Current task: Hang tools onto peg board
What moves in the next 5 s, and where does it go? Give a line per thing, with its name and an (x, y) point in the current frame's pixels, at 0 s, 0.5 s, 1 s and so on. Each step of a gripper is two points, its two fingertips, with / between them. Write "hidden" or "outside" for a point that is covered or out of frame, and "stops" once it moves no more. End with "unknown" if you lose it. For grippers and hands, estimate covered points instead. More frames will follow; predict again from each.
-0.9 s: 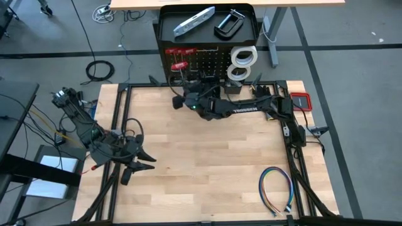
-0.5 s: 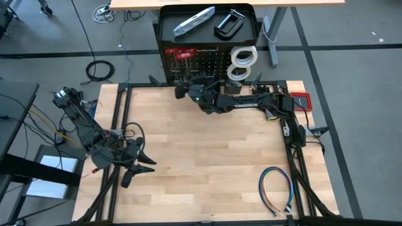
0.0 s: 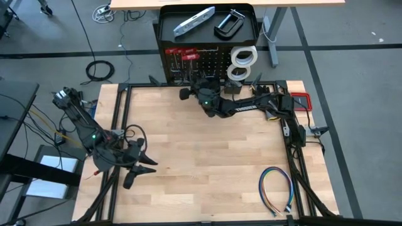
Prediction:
red T-handle hex key: (191, 62) (195, 58) (197, 55) stops
robot's left gripper: (157, 165)/(156, 171) (158, 164)/(157, 170) (158, 161)/(157, 167) (158, 160)/(158, 166) (158, 159)/(158, 165) (158, 160)/(158, 166) (159, 161)/(158, 167) (162, 151)/(162, 158) (162, 144)/(161, 151) (172, 139)/(172, 146) (175, 140)/(174, 146)
robot's right gripper: (192, 77)/(192, 77) (195, 72)/(195, 72) (198, 70)/(198, 70) (199, 69)/(200, 69) (195, 71)/(199, 70) (188, 92)/(192, 88) (206, 165)/(206, 159) (223, 177)/(222, 171) (235, 160)/(235, 154) (237, 143)/(236, 137) (258, 142)/(256, 137)

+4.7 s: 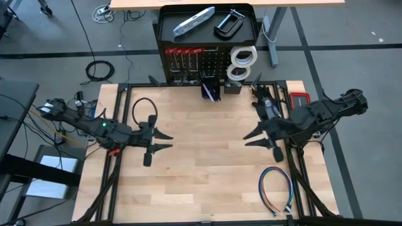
robot's left gripper: (173, 139)/(173, 145) (177, 138)/(176, 144) (164, 128)/(164, 133) (159, 128)/(159, 133) (161, 134)/(161, 139) stops
robot's right gripper: (245, 145)/(243, 139) (265, 139)/(263, 134) (262, 146)/(260, 142) (255, 131)/(254, 127) (248, 128)/(248, 124) stops

